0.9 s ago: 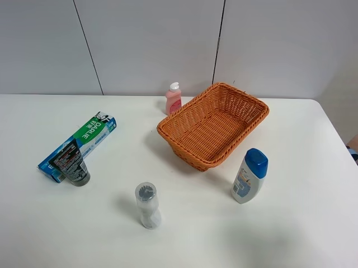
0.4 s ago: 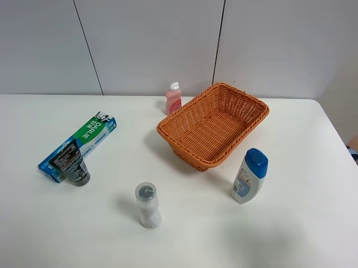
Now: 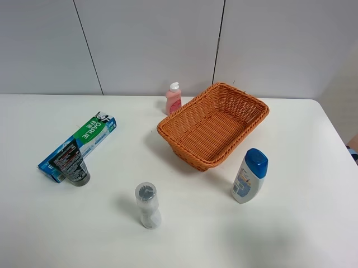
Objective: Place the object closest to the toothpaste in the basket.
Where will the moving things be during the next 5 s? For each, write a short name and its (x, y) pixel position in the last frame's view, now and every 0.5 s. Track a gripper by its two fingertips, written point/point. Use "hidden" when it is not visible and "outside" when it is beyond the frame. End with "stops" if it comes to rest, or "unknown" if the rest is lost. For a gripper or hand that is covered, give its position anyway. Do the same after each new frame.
black face wash tube: (72, 164) (72, 164) (72, 164) (72, 164) (72, 164) (72, 164) (72, 163) (72, 163) (69, 160) (66, 135) (99, 77)
black robot gripper: outside outside outside (45, 119)/(31, 110) (78, 143)/(68, 130) (86, 153)/(78, 140) (89, 159)/(82, 147) (91, 166)/(86, 154) (87, 162)/(82, 155) (83, 137)/(79, 133) (110, 82)/(109, 78)

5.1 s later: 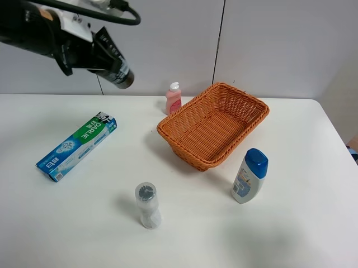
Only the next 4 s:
black face wash tube: (110, 60) (157, 90) (196, 115) (213, 128) (225, 138) stops
black robot gripper: (120, 66)/(119, 63) (169, 101)/(167, 95) (201, 114)/(196, 107) (174, 60)/(165, 51) (113, 11)/(104, 3) (4, 18)/(0, 11) outside outside outside

